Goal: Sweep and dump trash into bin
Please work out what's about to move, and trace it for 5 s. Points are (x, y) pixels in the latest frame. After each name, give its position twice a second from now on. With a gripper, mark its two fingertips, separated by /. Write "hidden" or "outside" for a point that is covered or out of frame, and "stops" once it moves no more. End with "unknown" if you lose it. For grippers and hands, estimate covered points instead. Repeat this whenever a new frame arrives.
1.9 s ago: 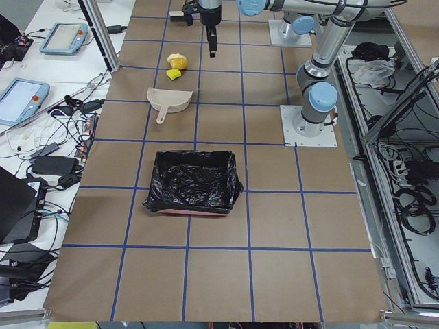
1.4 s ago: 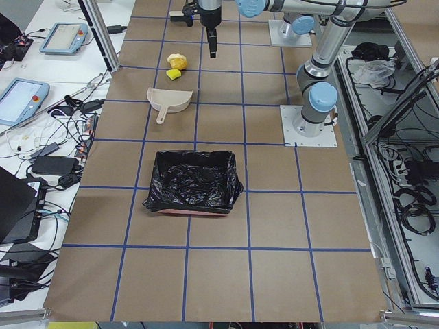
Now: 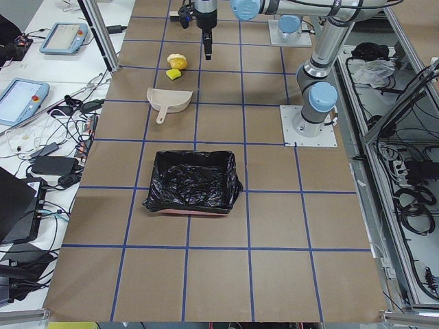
hand brush with black bristles: (188, 14) (188, 14) (188, 14) (188, 14) (188, 14) (188, 14) (188, 14) (187, 17) (186, 20) (186, 25) (188, 31)
robot's left gripper: (208, 60)/(207, 46) (196, 71)/(198, 57) (175, 91)/(183, 79) (158, 102)/(174, 95) (161, 110)/(179, 107) (157, 108)/(175, 108) (157, 110)/(175, 111) (156, 113)/(173, 113) (157, 115)/(170, 115) stops
robot's right gripper: (201, 2)/outside (199, 6)/outside (200, 12)/(198, 6) (202, 15)/(199, 9) (203, 16)/(201, 11) (204, 15)/(203, 13) (203, 14)/(203, 12) (203, 15)/(203, 13) (201, 21)/(202, 19) (202, 29)/(203, 27) (205, 37)/(205, 34)

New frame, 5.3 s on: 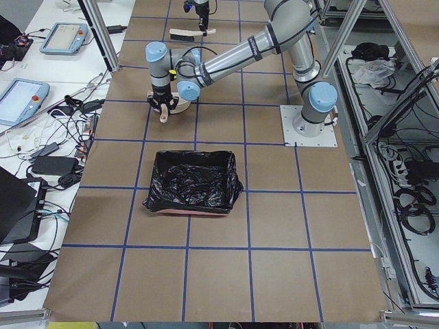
hand brush with black bristles: (189, 34) (190, 40) (190, 46) (191, 52) (191, 58) (191, 64) (193, 71) (194, 78) (194, 74) (193, 59) (189, 39)
yellow sponge piece: (174, 74) (174, 74) (174, 74) (174, 75) (174, 79) (174, 83) (173, 90) (171, 97) (171, 100) (171, 100) (169, 97)
orange-yellow potato-like lump: hidden hidden hidden (178, 64) hidden hidden hidden (180, 95) (180, 95) (180, 94) (178, 89)
robot's right gripper: (205, 38)/(206, 35) (206, 42)/(208, 39) (206, 47)/(208, 45) (206, 55)/(207, 52) (207, 61)/(208, 59) (207, 69)/(207, 67) (206, 76)/(207, 74) (206, 82)/(207, 80) (210, 85)/(210, 83) (207, 71)/(208, 69) (201, 35)/(201, 33)

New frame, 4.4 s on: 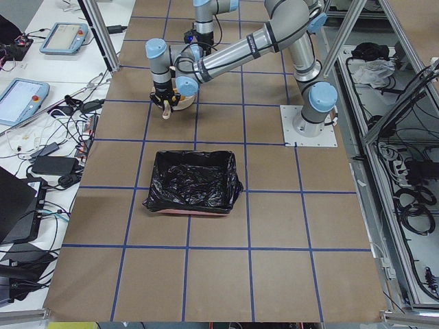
beige dustpan: (174, 99) (172, 96) (170, 92) (168, 89) (171, 96) (175, 111) (184, 146) (192, 181) (196, 183) (197, 179) (197, 177)
hand brush with black bristles: (193, 62) (190, 41) (186, 21) (182, 1) (182, 4) (182, 8) (185, 10) (187, 13) stops
yellow sponge piece: (171, 100) (169, 97) (167, 94) (165, 91) (165, 98) (165, 104) hidden hidden hidden (187, 178) (188, 175)
orange-yellow potato-like lump: (180, 95) (178, 90) (177, 85) (176, 80) (179, 88) (184, 105) (192, 139) (201, 172) (204, 174) (203, 170) (203, 175)
curved croissant piece: hidden hidden hidden hidden hidden hidden hidden (196, 176) (195, 170) (193, 164) (188, 165)
robot's left gripper: (165, 111)/(172, 112) (165, 111)/(172, 111) (165, 109)/(172, 109) (163, 103)/(170, 104) (166, 106)/(173, 106) (174, 132)/(182, 131) (178, 175)/(187, 175) (182, 208)/(191, 208) (186, 202)/(196, 201) (186, 190)/(196, 189) (188, 191)/(198, 189)
robot's right gripper: (208, 75)/(209, 73) (201, 40)/(202, 38) (201, 11)/(201, 8) outside (198, 5)/(199, 3) (196, 9)/(196, 7) (199, 12)/(199, 10) (202, 15)/(202, 13) stops

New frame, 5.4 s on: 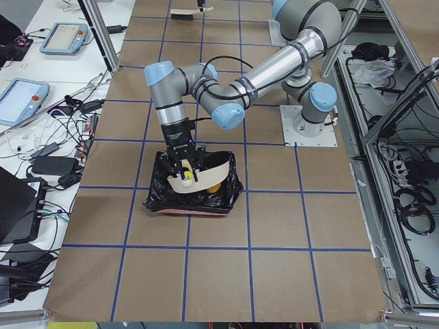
beige dustpan: (198, 177) (203, 169) (204, 166) (197, 152) (182, 127) (167, 102) (164, 96) (167, 98) (169, 99) (172, 100) (174, 101)
yellow sponge piece: (189, 174) (189, 165) (197, 172) (201, 177) stops
robot's left gripper: (187, 185)/(197, 183) (186, 174)/(196, 172) (190, 170)/(200, 168) (179, 163)/(189, 162) (159, 141)/(168, 142) (155, 114)/(163, 114) (154, 109)/(161, 109) (153, 112)/(159, 112) (156, 112)/(163, 112) (160, 112)/(166, 112) (163, 113)/(169, 113)
robot's right gripper: (202, 14)/(203, 6) (201, 12)/(202, 5) (196, 0)/outside outside outside outside stops

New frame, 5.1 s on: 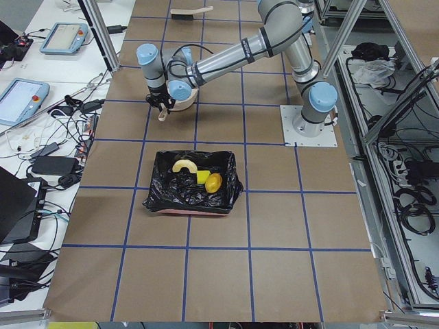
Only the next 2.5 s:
robot's left gripper: (163, 113)/(169, 113) (158, 109)/(173, 109) (160, 85)/(178, 81) (180, 60)/(191, 48) (201, 53)/(203, 39) (204, 49)/(204, 35)

